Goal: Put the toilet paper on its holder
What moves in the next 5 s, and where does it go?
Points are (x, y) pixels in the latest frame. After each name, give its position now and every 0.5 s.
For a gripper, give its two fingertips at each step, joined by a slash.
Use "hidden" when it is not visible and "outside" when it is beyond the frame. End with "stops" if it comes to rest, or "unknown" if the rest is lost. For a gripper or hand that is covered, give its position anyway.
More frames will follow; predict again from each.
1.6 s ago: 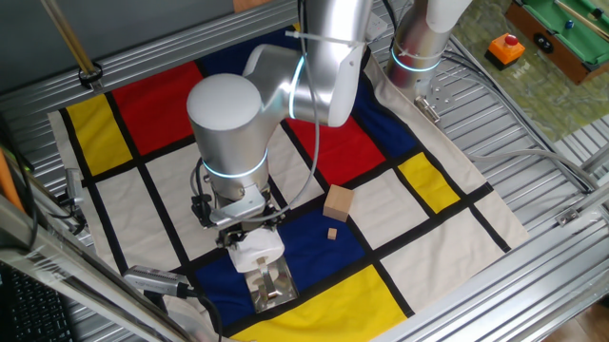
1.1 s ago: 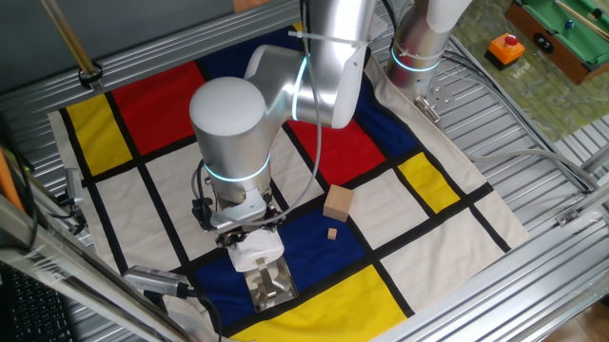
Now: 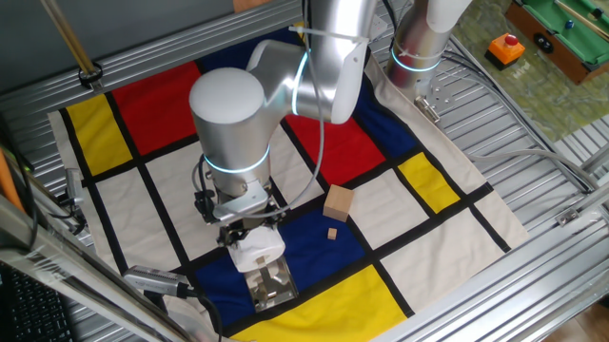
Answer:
white toilet paper roll: (256, 244) (257, 245) (256, 244) (258, 246) (260, 250) (262, 252) (264, 254) (265, 257) (267, 259) stops
gripper: (272, 228)/(238, 245) (271, 227)/(239, 247) (270, 227)/(239, 247) (274, 231)/(242, 250) (277, 235)/(244, 254) (278, 237)/(244, 254) (280, 240)/(246, 257) (282, 243)/(248, 259) (283, 244)/(249, 260) (285, 246)/(251, 262) (286, 248)/(252, 263)

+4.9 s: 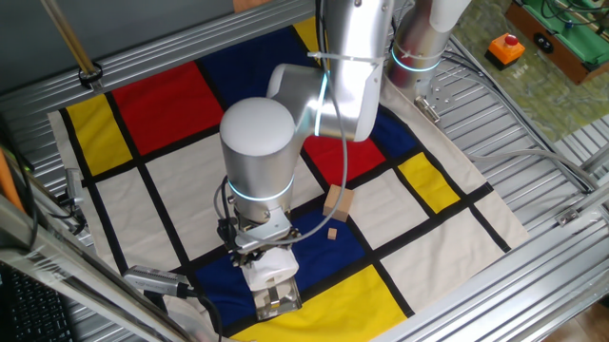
white toilet paper roll: (268, 261) (269, 262) (271, 264) (272, 266) (273, 267) (275, 268) (276, 269) (278, 271) stops
gripper: (286, 248)/(252, 264) (288, 249)/(253, 264) (289, 251)/(255, 266) (291, 253)/(256, 267) (292, 254)/(257, 268) (292, 254)/(257, 268) (294, 257)/(259, 271) (296, 257)/(261, 272) (297, 259)/(261, 272) stops

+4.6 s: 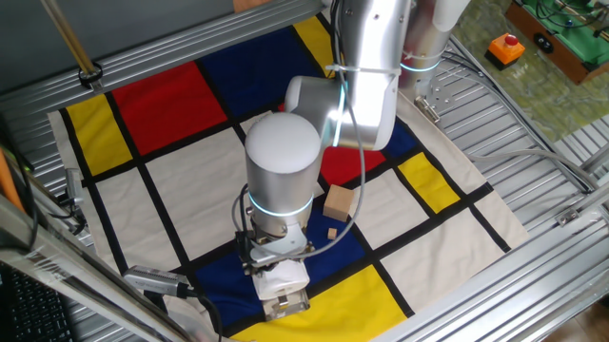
gripper: (299, 260)/(263, 273) (300, 261)/(264, 274) (302, 263)/(266, 275) (304, 265)/(268, 277) (304, 266)/(268, 276) (305, 266)/(269, 277) (304, 265)/(269, 277) (303, 266)/(269, 277) (305, 264)/(267, 277) (301, 258)/(258, 273) (279, 229)/(233, 240)

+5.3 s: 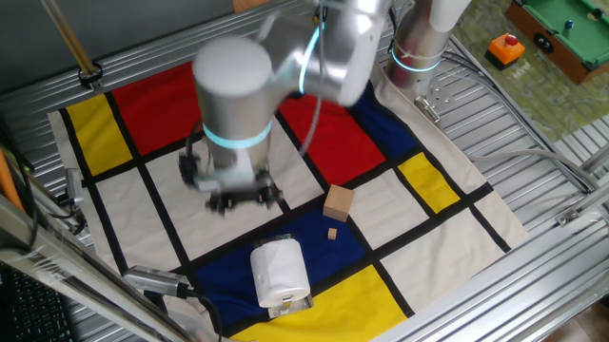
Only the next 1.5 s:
gripper: (269, 204)/(224, 211) (267, 167)/(232, 164) (276, 153)/(246, 139) (283, 143)/(258, 126)

